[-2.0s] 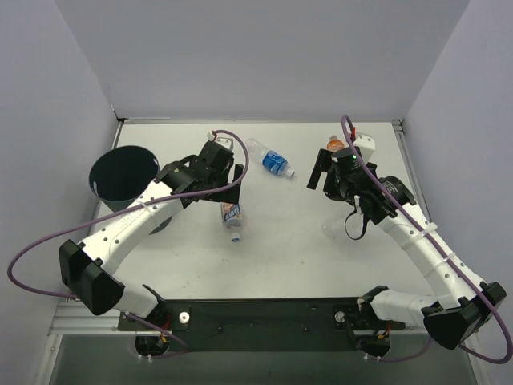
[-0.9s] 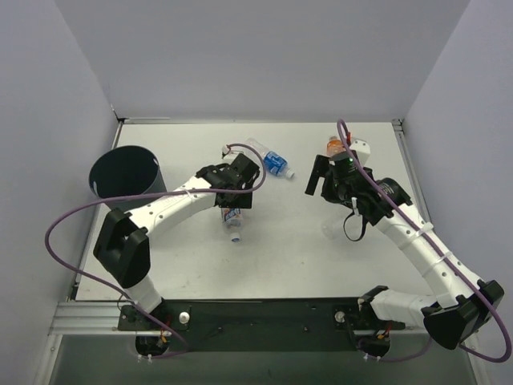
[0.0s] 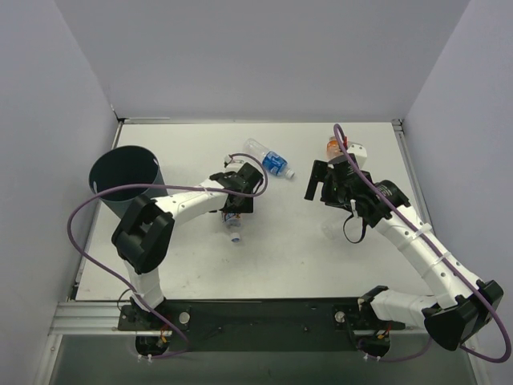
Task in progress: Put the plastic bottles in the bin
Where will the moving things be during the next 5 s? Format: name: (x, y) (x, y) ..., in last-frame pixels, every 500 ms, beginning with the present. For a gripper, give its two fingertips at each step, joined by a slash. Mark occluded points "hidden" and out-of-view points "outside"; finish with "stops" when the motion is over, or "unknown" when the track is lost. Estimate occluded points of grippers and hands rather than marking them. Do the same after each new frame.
small clear bottle with blue, white and orange label: (232, 215) (230, 213) (223, 187) (178, 160) (126, 147) (109, 150) (111, 160) (113, 164) (123, 180) hidden hidden
robot's left gripper: (217, 209)/(241, 209) (226, 208)/(234, 209) (219, 178)/(231, 178) (173, 147)/(187, 144) (112, 142)/(125, 136) (103, 157)/(115, 151) (106, 162)/(117, 156) (105, 162)/(119, 155) (103, 164)/(124, 154) (113, 159)/(137, 151) (158, 139)/(183, 137)
robot's right gripper: (308, 191)/(340, 198) (308, 192)/(340, 199) (308, 192)/(340, 199) (304, 193)/(335, 199) (297, 193)/(327, 197) (296, 193)/(327, 197) (295, 193)/(325, 197) (294, 192)/(325, 196) (294, 191)/(324, 195) (294, 190)/(324, 194) (339, 180)/(367, 195)

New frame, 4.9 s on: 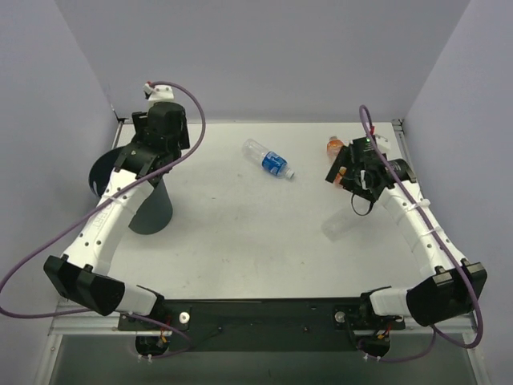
clear unlabelled bottle: (347, 218) (347, 218) (347, 218) (346, 217) (342, 217) (299, 198) (286, 192) (278, 191) (270, 197) stops
robot's left gripper: (150, 137)/(175, 134) (191, 158)/(214, 160) (200, 170)/(222, 174) (212, 179)/(233, 183) (231, 194)/(252, 200) (260, 208)/(280, 216) (258, 206)/(280, 215) (254, 201)/(278, 213) (258, 185)/(283, 195) (256, 190)/(279, 200) (262, 197)/(273, 201)
robot's right gripper: (331, 180)/(359, 193) (355, 188)/(379, 206) (354, 193)/(373, 211) (352, 198)/(367, 213) (352, 201)/(357, 206) (306, 174)/(313, 179) (291, 168)/(298, 173) (286, 166)/(294, 172) (272, 179)/(279, 184) (272, 173)/(280, 178) (273, 172)/(282, 178)

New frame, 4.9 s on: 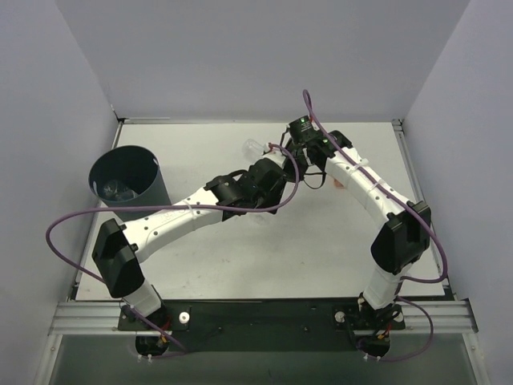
clear unlabelled bottle: (271, 197) (254, 185) (184, 162) (122, 156) (113, 167) hidden hidden (115, 187) stops
orange drink bottle: (337, 164) (339, 162) (340, 163) (340, 163) (340, 164) (339, 164) (339, 162) (339, 162) (338, 161) (336, 165) (310, 165)
robot's left gripper: (260, 196)/(275, 202) (254, 193)/(261, 195) (190, 150)/(199, 149) (120, 163)/(130, 159) (109, 179)/(129, 170) (106, 178)/(132, 166) (123, 141)/(155, 134) (173, 146)/(201, 147) (186, 160)/(213, 161) (195, 170)/(221, 170) (225, 173)/(247, 168)
robot's right gripper: (274, 173)/(282, 178) (280, 157)/(300, 171) (304, 153)/(323, 168) (300, 168)/(319, 181) (297, 171)/(316, 184) (295, 169)/(315, 182) (325, 152)/(346, 163) (334, 169)/(356, 174) (332, 169)/(353, 173) (340, 174)/(343, 174) (307, 173)/(313, 175)

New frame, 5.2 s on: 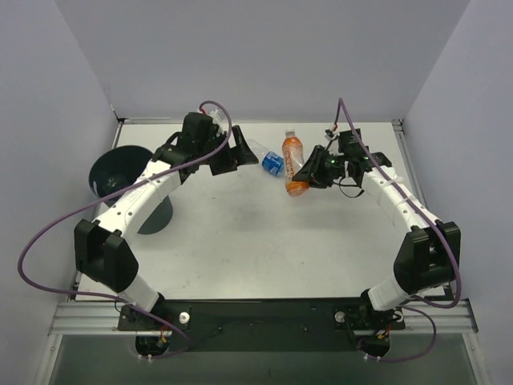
orange drink bottle: (294, 164) (261, 159) (254, 160) (249, 159) (194, 153) (132, 153) (124, 165) (136, 170) stops
robot's left gripper: (237, 168)/(258, 161) (248, 171)/(267, 163) (248, 165)/(263, 157) (246, 161)/(257, 155) (202, 148)/(217, 143) (107, 147)/(126, 139) (95, 167)/(123, 155) (97, 157)/(127, 144) (163, 138)/(194, 132) (188, 151)/(217, 147) (197, 156)/(225, 151)
robot's right gripper: (294, 180)/(299, 183) (262, 176)/(266, 181) (255, 177)/(258, 181) (252, 177)/(261, 189) (270, 166)/(281, 180) (271, 167)/(283, 180) (273, 171)/(286, 183) (273, 159)/(292, 166) (274, 164)/(295, 162) (271, 167)/(288, 164) (279, 177)/(285, 177)

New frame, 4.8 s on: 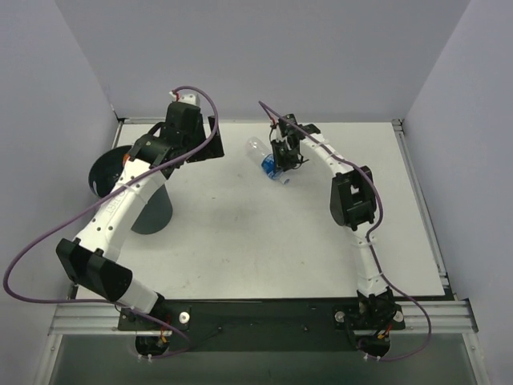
clear bottle with blue label: (267, 160) (265, 163) (249, 168) (243, 170) (234, 169) (194, 160) (129, 153) (105, 162) (103, 169) stops
robot's left gripper: (192, 154)/(221, 149) (213, 166)/(238, 158) (227, 172)/(248, 162) (225, 167)/(243, 155) (234, 157)/(236, 155) (183, 141)/(189, 137) (95, 136)/(106, 131) (87, 149)/(98, 146) (78, 152)/(107, 141) (155, 132)/(187, 128) (229, 175)/(256, 178)
robot's right gripper: (278, 172)/(282, 171) (272, 179)/(279, 180) (254, 183)/(259, 187) (246, 188)/(250, 193) (243, 186)/(249, 194) (259, 170)/(270, 183) (261, 177)/(275, 189) (262, 183)/(276, 194) (263, 184)/(277, 195) (267, 184)/(283, 195) (284, 175)/(302, 185)

